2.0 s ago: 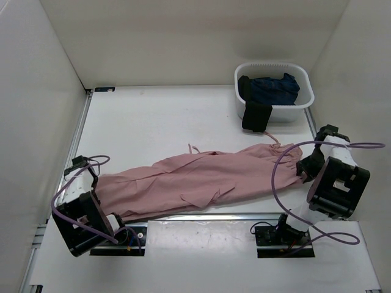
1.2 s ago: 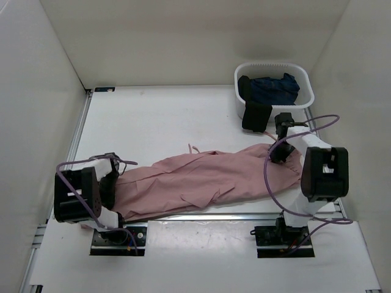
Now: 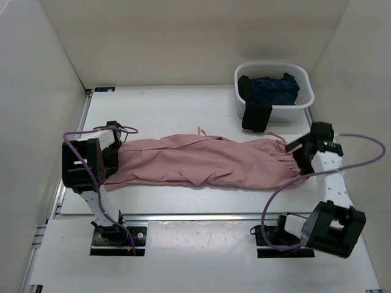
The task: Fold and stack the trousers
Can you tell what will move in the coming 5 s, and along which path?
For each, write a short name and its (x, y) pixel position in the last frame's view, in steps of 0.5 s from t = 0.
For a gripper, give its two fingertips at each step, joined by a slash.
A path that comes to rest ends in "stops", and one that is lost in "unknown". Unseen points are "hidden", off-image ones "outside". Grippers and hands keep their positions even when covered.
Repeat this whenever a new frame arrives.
pink trousers: (202, 162) (200, 161) (200, 161) (188, 162) (182, 161) (179, 162) (180, 163) (179, 163) (175, 165) stops
robot's left gripper: (92, 175)/(106, 177) (92, 177)/(106, 179) (96, 177)/(110, 181) (99, 177)/(113, 180) (99, 175)/(113, 179) (100, 176)/(114, 179) (100, 176)/(115, 179) (98, 178)/(113, 181) stops
robot's right gripper: (288, 153)/(299, 171) (287, 160)/(295, 176) (298, 164)/(298, 164) (221, 139)/(221, 139) (207, 149)/(207, 149) (187, 161)/(197, 157) (192, 126)/(211, 119) (204, 142)/(213, 137) (213, 140)/(213, 140) (195, 170)/(195, 170) (184, 172)/(197, 160)

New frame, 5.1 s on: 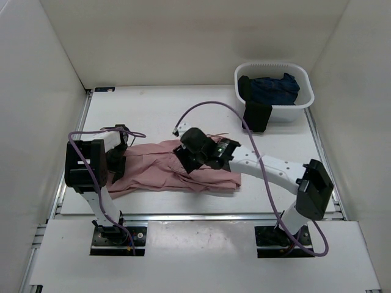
pink trousers: (175, 167) (175, 167) (177, 167) (175, 167) (218, 159) (225, 163) (223, 162) (225, 160) (225, 159) (215, 159) (199, 153)
robot's left gripper: (97, 179)/(112, 182) (96, 176)/(112, 179) (97, 177)/(113, 180) (98, 177)/(113, 180) (100, 149)/(120, 150) (101, 155)/(120, 157) (101, 159)/(121, 160) (144, 122)/(163, 128) (191, 155)/(203, 164) (176, 170)/(185, 178) (156, 156)/(172, 165)
robot's right gripper: (184, 165)/(194, 157) (192, 163)/(201, 160) (220, 142)/(238, 146) (225, 174)/(229, 175) (275, 144)/(275, 144) (219, 150)/(219, 150) (192, 154)/(207, 151) (242, 144)/(257, 150) (252, 161)/(264, 171) (238, 164)/(248, 171) (221, 149)/(235, 158)

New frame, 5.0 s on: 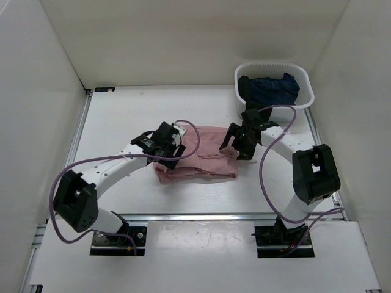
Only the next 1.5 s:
robot's left gripper: (156, 154)/(172, 163) (96, 122)/(120, 120) (73, 168)/(95, 160) (74, 164)/(96, 157)
robot's right gripper: (221, 148)/(236, 157) (280, 131)/(298, 146) (291, 152)/(309, 167) (291, 154)/(309, 169)

